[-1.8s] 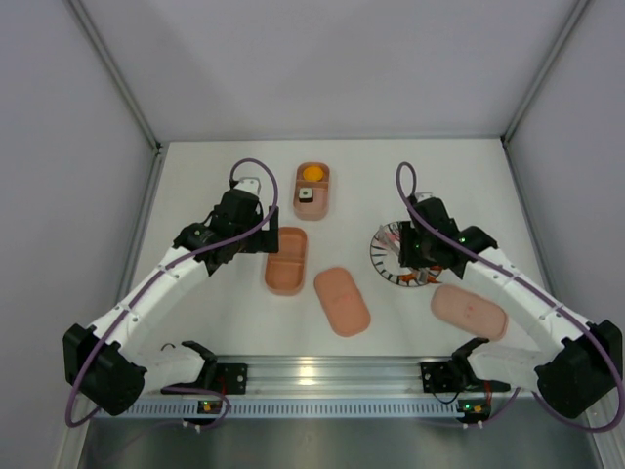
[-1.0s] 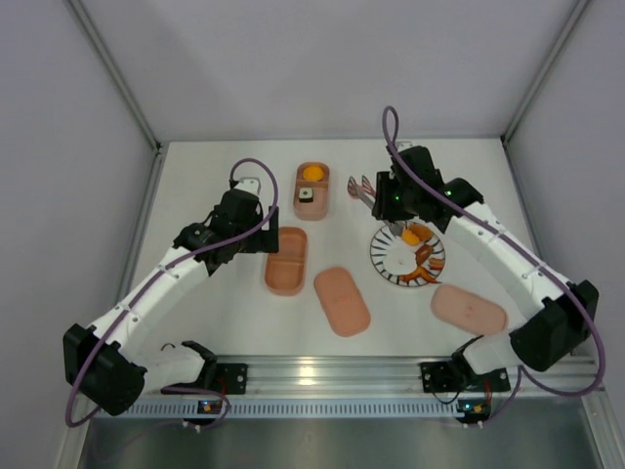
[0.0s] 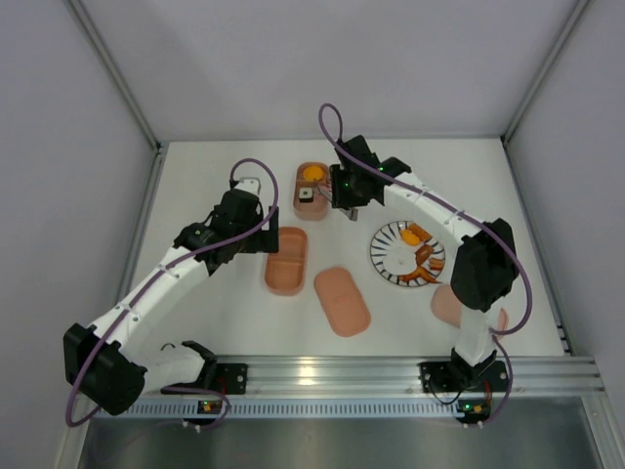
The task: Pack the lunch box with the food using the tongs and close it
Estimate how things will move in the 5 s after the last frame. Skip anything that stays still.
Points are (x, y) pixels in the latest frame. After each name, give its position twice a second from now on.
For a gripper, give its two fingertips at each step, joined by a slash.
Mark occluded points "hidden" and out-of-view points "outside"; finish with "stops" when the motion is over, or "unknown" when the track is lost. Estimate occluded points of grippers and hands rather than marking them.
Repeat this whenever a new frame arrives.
metal tongs: (336, 199) (336, 196) (345, 193) (393, 229) (410, 249) (414, 253) stops
robot's right gripper: (334, 205)/(345, 204) (330, 204)/(344, 203) (339, 199)/(353, 197) (396, 231)/(414, 230) (408, 257)/(425, 256) (409, 261)/(425, 260) (412, 261)/(427, 260) stops

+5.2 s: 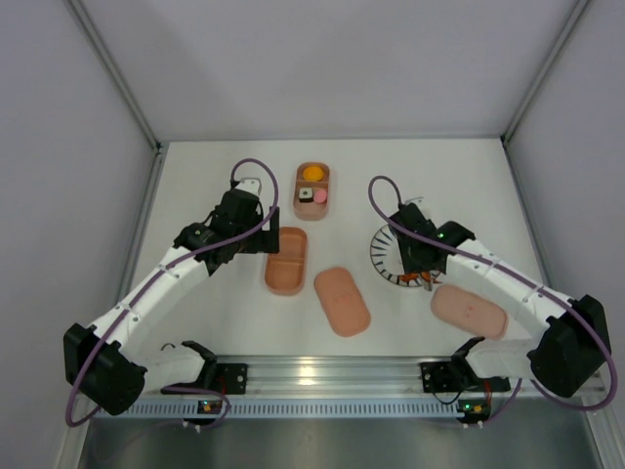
metal tongs: (415, 257) (413, 254) (410, 250) (408, 249) (407, 249) (407, 250) (406, 253) (405, 253) (400, 238) (369, 216) (332, 209)
yellow-orange food piece: hidden hidden (398, 233) (397, 233) (395, 234) (395, 234) (395, 237) (395, 236) (389, 221) (357, 201) (320, 198)
robot's right gripper: (414, 265)/(427, 262) (413, 261)/(421, 259) (407, 257)/(414, 256) (404, 256)/(412, 254) (402, 256)/(415, 253) (401, 257)/(416, 254) (404, 263)/(416, 260) (405, 260)/(416, 258) (404, 248)/(414, 246) (366, 217)/(376, 215) (323, 217)/(333, 214)

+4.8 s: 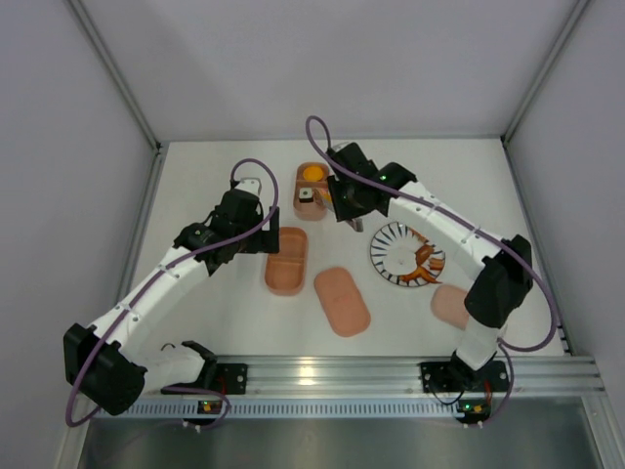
metal tongs: (339, 209) (324, 209) (321, 208) (355, 217) (412, 234) (428, 256) (429, 265) (429, 263) (434, 259) (433, 253) (430, 252)
yellow-orange food piece: (326, 196) (312, 200) (310, 205) stops
robot's right gripper: (339, 215)/(348, 212) (323, 218)/(332, 215) (321, 217)/(333, 212) (328, 213)/(342, 208) (409, 239)/(427, 237) (429, 261)/(448, 261) (428, 269)/(447, 270) (424, 271)/(444, 271) (433, 267)/(453, 267) (427, 260)/(446, 261) (424, 255)/(442, 256)

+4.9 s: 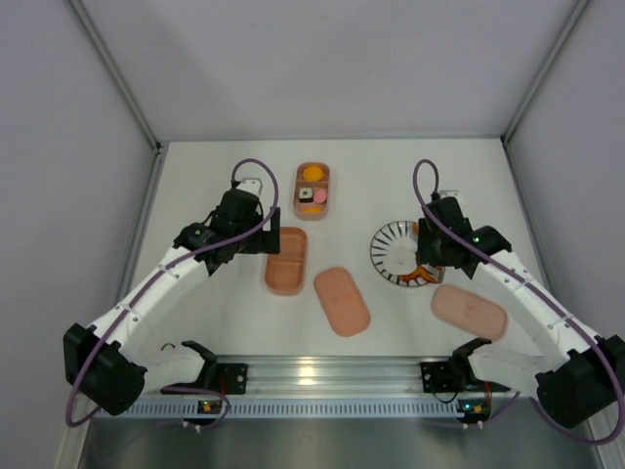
metal tongs: (431, 251) (427, 258) (424, 266) (421, 272) (416, 277) (416, 278) (418, 276) (422, 273) (429, 269) (424, 269) (417, 270)
orange fried chicken piece: (422, 232) (417, 236) (413, 238) stops
robot's right gripper: (424, 255)/(442, 256) (420, 265)/(437, 265) (422, 273)/(439, 273) (416, 285)/(433, 285) (412, 287)/(427, 288) (412, 287)/(428, 288) (413, 283)/(429, 284) (422, 287)/(439, 288) (429, 275)/(443, 276) (443, 266)/(453, 265) (420, 274)/(427, 272)

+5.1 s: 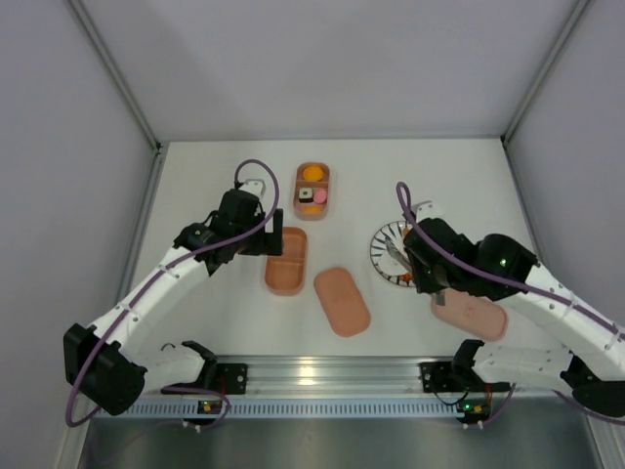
metal tongs: (415, 270) (420, 273) (427, 274) (440, 268) (442, 266) (443, 264) (445, 263) (445, 263) (443, 262) (442, 260) (438, 259)
orange fried chicken piece: (411, 238) (411, 238) (411, 238) (410, 238) (410, 238) (410, 238) (412, 238) (416, 236) (424, 233) (436, 232) hidden
striped white plate: (407, 253) (407, 253) (407, 253) (407, 253) (407, 253) (407, 253) (409, 253) (412, 251) (418, 247) (427, 246) (433, 248)
orange shrimp: (419, 276) (419, 276) (419, 276) (419, 276) (419, 276) (419, 276) (419, 274) (420, 271) (423, 268) (426, 267) (429, 269)
brown sausage: hidden hidden hidden (422, 256) (422, 256) (422, 256) (423, 256) (425, 255) (430, 254) (436, 254) hidden
robot's left gripper: (247, 242)/(281, 244) (247, 245)/(281, 247) (280, 238)/(312, 243) (334, 249)/(362, 256) (353, 276)/(378, 283) (367, 284)/(377, 287) (376, 279)/(378, 279) (379, 272)/(380, 272) (381, 256)/(382, 256) (387, 238)/(388, 238) (387, 222)/(390, 222)
robot's right gripper: (416, 277)/(422, 275) (408, 288)/(415, 285) (427, 281)/(436, 279) (438, 274)/(448, 274) (441, 272)/(451, 271) (441, 270)/(452, 270) (442, 270)/(453, 269) (443, 270)/(453, 269) (441, 270)/(452, 269) (439, 269)/(451, 268) (432, 265)/(445, 263)

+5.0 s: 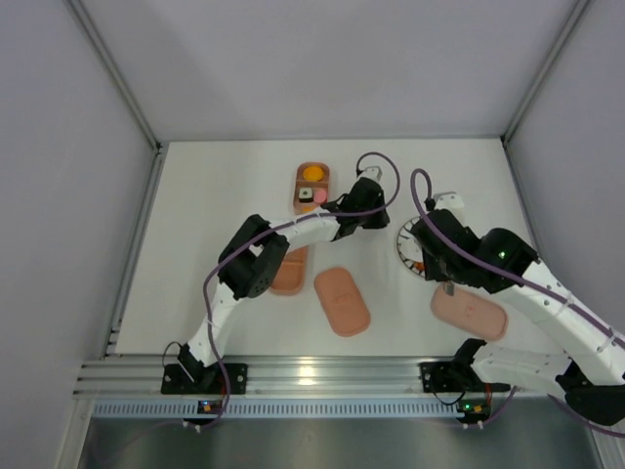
metal tongs: (437, 259) (432, 261) (432, 266) (431, 267) (430, 266) (427, 265) (426, 265) (424, 264) (421, 258) (417, 253) (411, 258)
robot's left gripper: (384, 220)/(388, 220) (361, 192)/(370, 191) (350, 190)/(361, 190) (349, 191)/(359, 191) (348, 191)/(359, 191) stops
robot's right gripper: (432, 265)/(445, 263) (427, 268)/(442, 265) (423, 279)/(438, 277) (421, 283)/(438, 281) (420, 283)/(437, 280) (418, 281)/(436, 278) (416, 282)/(433, 278) (415, 281)/(433, 277) (414, 274)/(432, 270) (412, 268)/(429, 264) (404, 274)/(420, 269)

